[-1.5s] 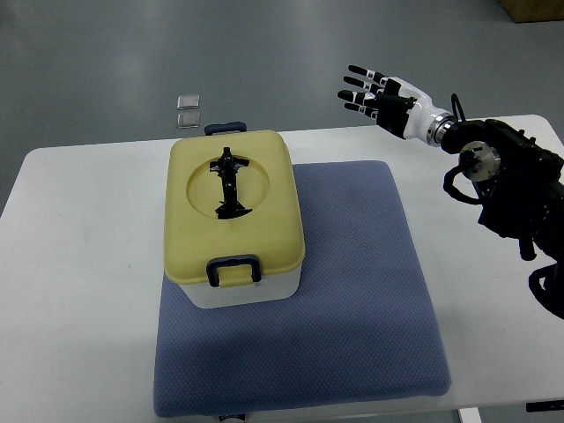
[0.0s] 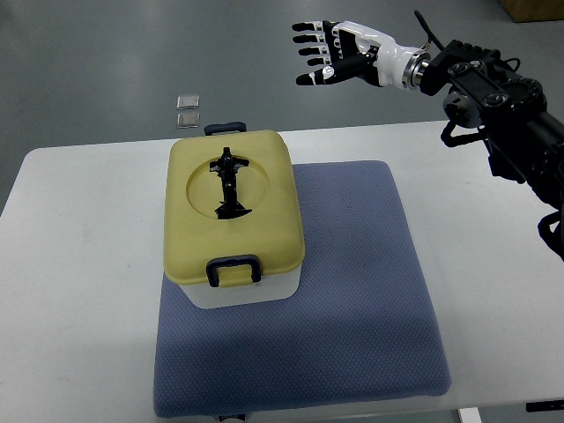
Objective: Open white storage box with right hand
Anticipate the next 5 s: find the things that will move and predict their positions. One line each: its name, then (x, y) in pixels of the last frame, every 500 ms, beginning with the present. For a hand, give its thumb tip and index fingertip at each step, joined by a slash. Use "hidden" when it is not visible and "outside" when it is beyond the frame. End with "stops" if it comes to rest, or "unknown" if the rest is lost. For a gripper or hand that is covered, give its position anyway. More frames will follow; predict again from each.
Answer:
yellow lid with black handle: (233, 205) (233, 205) (233, 205) (233, 205) (233, 206) (240, 196) (275, 149) (311, 102) (378, 126) (396, 156) (387, 183)
white and black robot hand: (297, 81)/(293, 27) (253, 142)/(210, 91) (248, 178)/(181, 143) (246, 182)/(179, 162) (241, 177)/(196, 172) (246, 158)/(223, 165) (283, 106)/(260, 111) (322, 55)/(299, 58) (391, 83)/(369, 84) (413, 121)/(390, 122) (403, 151)/(381, 152)

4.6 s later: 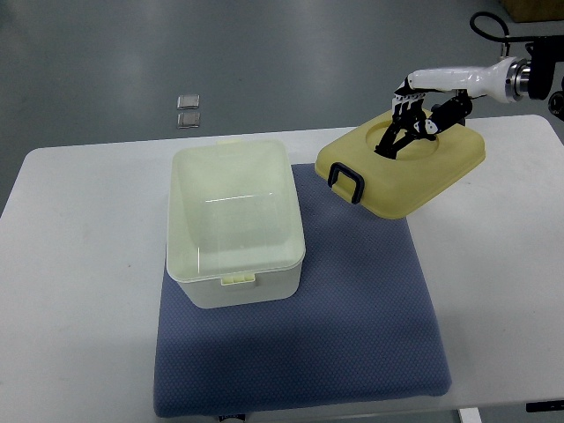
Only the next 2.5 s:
yellow lid with black handle: (400, 162) (383, 188) (368, 209) stops
white and black robot hand: (417, 129)/(394, 130) (399, 157)/(378, 157) (394, 174)/(340, 130) (373, 142)/(331, 91) (344, 90)/(332, 41) (342, 76)/(346, 48)

